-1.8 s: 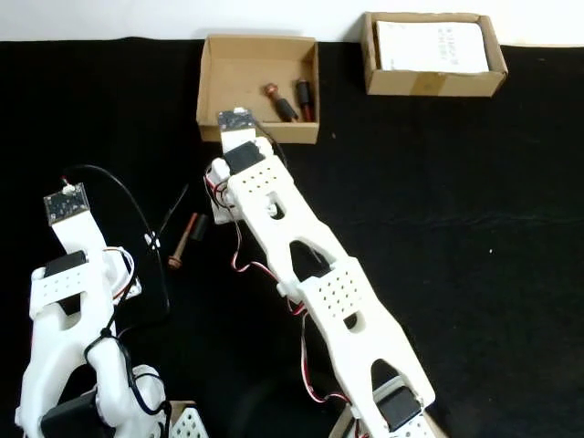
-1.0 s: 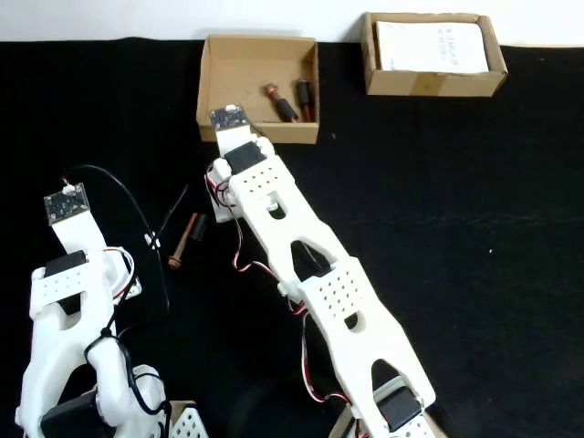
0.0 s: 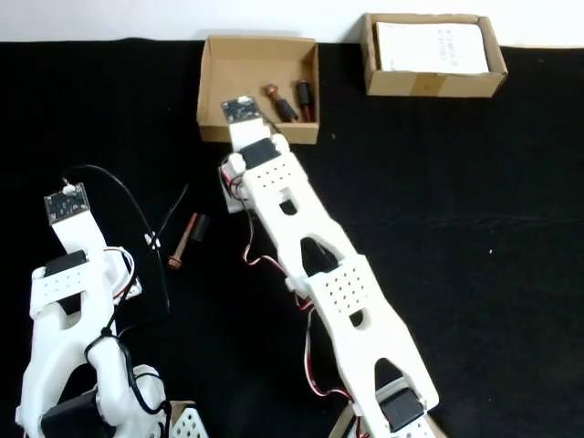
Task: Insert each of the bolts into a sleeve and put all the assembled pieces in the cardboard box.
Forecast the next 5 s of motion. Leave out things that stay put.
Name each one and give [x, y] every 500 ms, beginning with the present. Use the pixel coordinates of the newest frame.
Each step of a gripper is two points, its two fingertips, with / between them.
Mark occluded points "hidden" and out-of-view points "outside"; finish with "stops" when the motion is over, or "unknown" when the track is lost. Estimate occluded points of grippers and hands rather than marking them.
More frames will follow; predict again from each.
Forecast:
copper bolt: hidden hidden [263, 171] [263, 171] [260, 175] [251, 193] hidden [269, 208] [269, 208] hidden [254, 167]
left gripper: [108, 287]/[117, 284] [112, 273]/[122, 271] [150, 214]/[163, 213] [232, 178]/[251, 176] [238, 186]/[260, 179] [238, 193]/[255, 193] [232, 187]/[247, 202] [235, 193]/[250, 206] [237, 200]/[258, 190] [239, 213]/[258, 200] [229, 189]/[246, 175]
right gripper: [249, 194]/[262, 190] [282, 181]/[296, 179] [385, 153]/[398, 157] [395, 177]/[408, 181] [382, 181]/[396, 184] [383, 181]/[397, 185] [396, 177]/[409, 181] [426, 157]/[438, 166] [434, 142]/[446, 151] [436, 138]/[448, 148] [436, 136]/[448, 146]

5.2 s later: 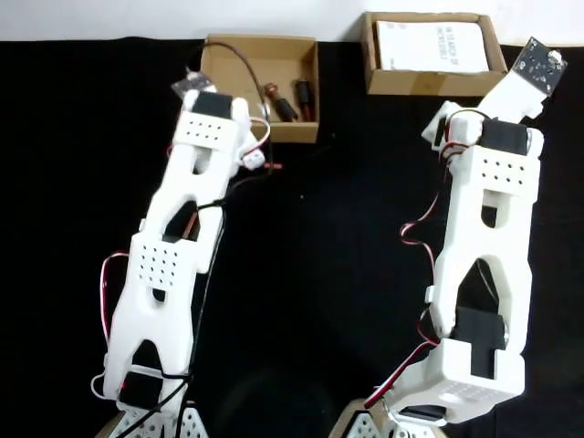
copper bolt: [254, 167] [254, 167] [254, 167] [253, 171] [250, 182] [249, 196] [248, 203] hidden [249, 158] [217, 173] [208, 151]
black sleeve: hidden hidden hidden hidden hidden hidden hidden hidden [429, 187] [379, 237] [312, 218]
left gripper: [224, 180]/[241, 165] [225, 178]/[242, 163] [226, 174]/[242, 158] [226, 171]/[241, 156] [231, 182]/[245, 172] [234, 186]/[252, 184] [240, 190]/[255, 192] [251, 174]/[259, 176] [241, 158]/[252, 162] [208, 170]/[224, 175] [200, 147]/[218, 153]
right gripper: [436, 136]/[448, 146] [435, 139]/[446, 149] [433, 141]/[445, 151] [433, 141]/[445, 151] [433, 141]/[445, 151] [433, 141]/[445, 151] [428, 140]/[440, 149] [420, 144]/[438, 148] [414, 190]/[441, 188] [363, 239]/[391, 235] [298, 221]/[323, 214]

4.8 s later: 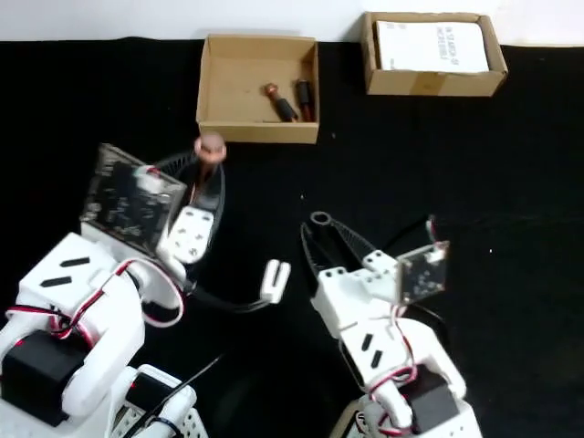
copper bolt: [206, 166] [211, 130] [223, 142] [232, 136] [250, 141] [272, 151] [289, 159] [289, 158] [294, 153] [278, 167] [304, 162]
black sleeve: [320, 224] [299, 209] [299, 209] [286, 218] hidden hidden hidden hidden hidden [297, 212] hidden
left gripper: [198, 159]/[216, 165] [203, 130]/[221, 135] [215, 140]/[233, 146] [223, 136]/[243, 144] [242, 142]/[261, 149] [264, 151]/[281, 157] [281, 158]/[297, 162] [282, 157]/[298, 162] [287, 152]/[302, 158] [270, 163]/[288, 170] [296, 159]/[314, 165]
right gripper: [306, 227]/[331, 222] [286, 213]/[311, 203] [284, 213]/[310, 203] [272, 223]/[298, 214] [269, 226]/[295, 217] [270, 226]/[295, 217] [270, 226]/[296, 217] [271, 227]/[296, 217] [271, 227]/[297, 217] [284, 216]/[308, 208] [284, 216]/[308, 208]

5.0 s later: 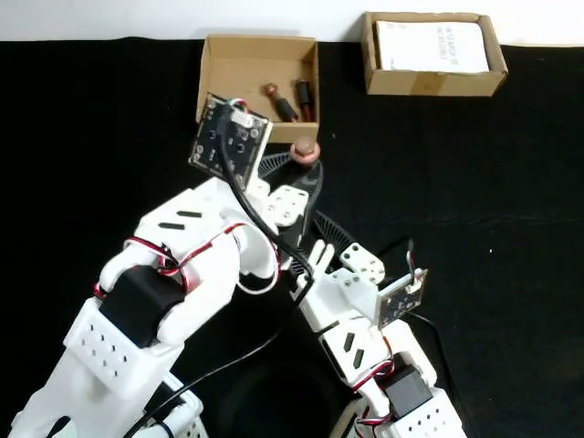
copper bolt: [304, 162] [302, 164] [299, 165] [292, 166] [294, 166] [298, 168] [298, 182] [301, 198] [312, 184] [301, 130] [278, 91]
black sleeve: hidden hidden hidden hidden hidden hidden hidden hidden [312, 193] [301, 136] [278, 95]
left gripper: [296, 159]/[314, 165] [295, 162]/[312, 168] [291, 165]/[309, 170] [284, 166]/[301, 172] [286, 166]/[303, 171] [290, 169]/[307, 174] [286, 174]/[309, 183] [264, 180]/[303, 202] [186, 173]/[225, 195] [95, 175]/[112, 178] [94, 230]/[107, 230]
right gripper: [284, 216]/[308, 208] [284, 216]/[308, 208] [284, 216]/[308, 208] [284, 216]/[308, 208] [284, 216]/[308, 208] [284, 216]/[308, 208] [284, 216]/[308, 208] [288, 215]/[313, 207] [298, 193]/[324, 186] [289, 133]/[312, 128] [268, 92]/[288, 88]

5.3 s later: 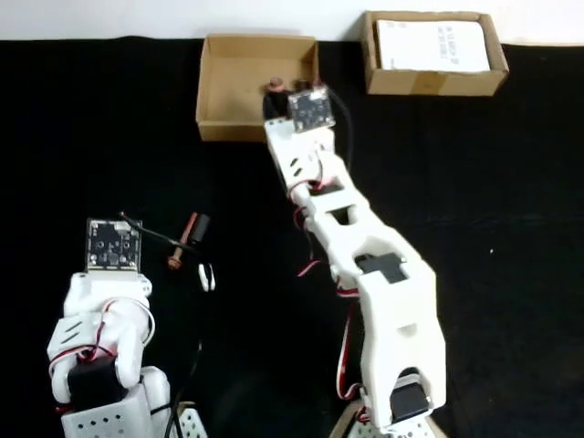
copper bolt: [276, 96] hidden [294, 106] stops
black sleeve: [276, 100] hidden [291, 103] stops
left gripper: [118, 249]/[128, 249] [121, 254]/[131, 254] [103, 267]/[113, 266] [94, 276]/[104, 274] [90, 281]/[99, 280] [86, 286]/[94, 286] [84, 288]/[92, 288] [74, 292]/[83, 289] [80, 281]/[89, 278] [85, 273]/[94, 271] [90, 267]/[99, 265]
right gripper: [267, 97]/[287, 93] [276, 87]/[302, 81] [248, 123]/[277, 116] [216, 164]/[244, 162] [200, 188]/[226, 188] [189, 207]/[213, 207] [185, 223]/[209, 224] [193, 225]/[211, 227] [216, 237]/[232, 236] [232, 244]/[246, 241] [238, 244]/[251, 241]

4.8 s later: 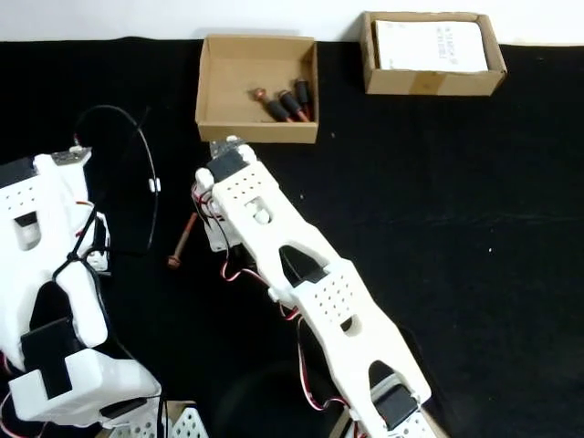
copper bolt: [182, 241] [182, 241] [182, 241] [182, 241] [185, 240] hidden [239, 216] stops
left gripper: [89, 272]/[98, 270] [91, 260]/[101, 258] [129, 250]/[143, 250] [166, 239]/[185, 243] [171, 239]/[189, 245] [203, 196]/[213, 209] [207, 186]/[222, 208] [211, 204]/[234, 196] [212, 214]/[228, 194] [211, 219]/[225, 199] [213, 211]/[231, 197]
right gripper: [234, 245]/[247, 242] [244, 243]/[257, 239] [317, 235]/[330, 235] [390, 228]/[403, 231] [391, 230]/[404, 233] [433, 232]/[445, 237] [433, 232]/[445, 237] [433, 232]/[445, 237] [433, 231]/[445, 236] [425, 224]/[438, 229] [422, 227]/[435, 233]

